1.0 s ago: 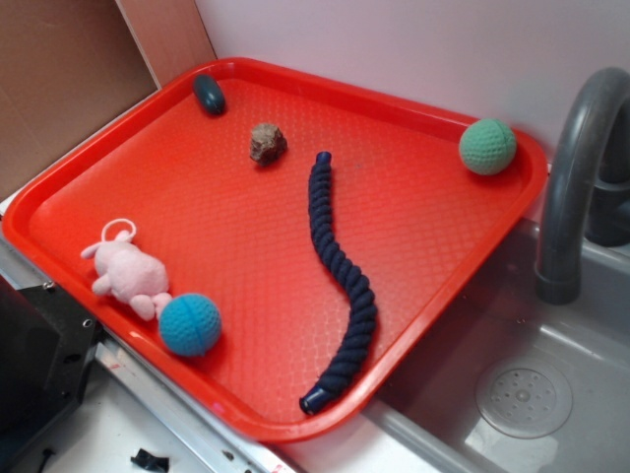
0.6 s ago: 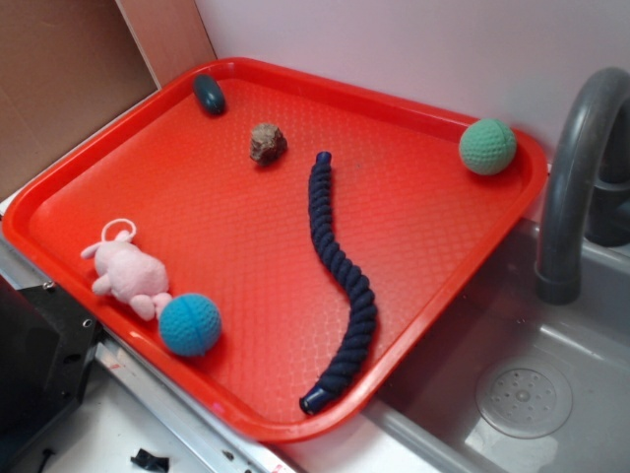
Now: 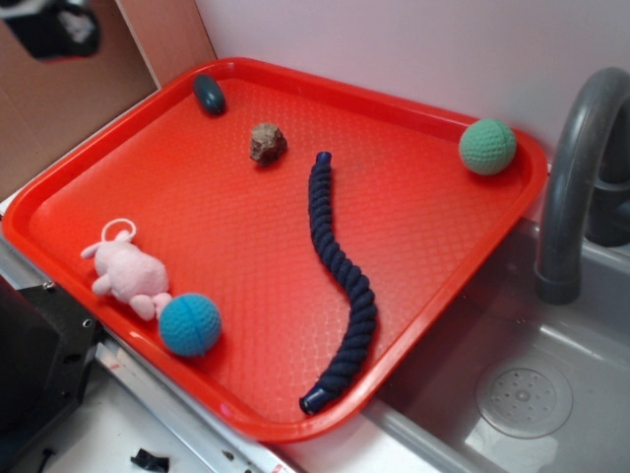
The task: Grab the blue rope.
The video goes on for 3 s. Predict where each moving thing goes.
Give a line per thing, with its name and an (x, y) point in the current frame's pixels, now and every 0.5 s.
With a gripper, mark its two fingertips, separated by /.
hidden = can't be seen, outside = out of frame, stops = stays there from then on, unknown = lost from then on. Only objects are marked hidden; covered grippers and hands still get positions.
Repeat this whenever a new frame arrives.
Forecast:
dark blue rope: (346, 277) (346, 277) (346, 277) (349, 275) (351, 274) (301, 228) (218, 150)
blue crochet ball: (190, 324) (190, 324) (190, 324) (190, 324) (190, 324) (190, 317) (191, 305)
robot's right gripper: (0, 58)/(79, 50) (157, 142)/(255, 113) (275, 221)/(362, 197) (303, 261)/(383, 245) (333, 259)/(373, 251) (306, 239)/(340, 241) (235, 118)/(267, 124)

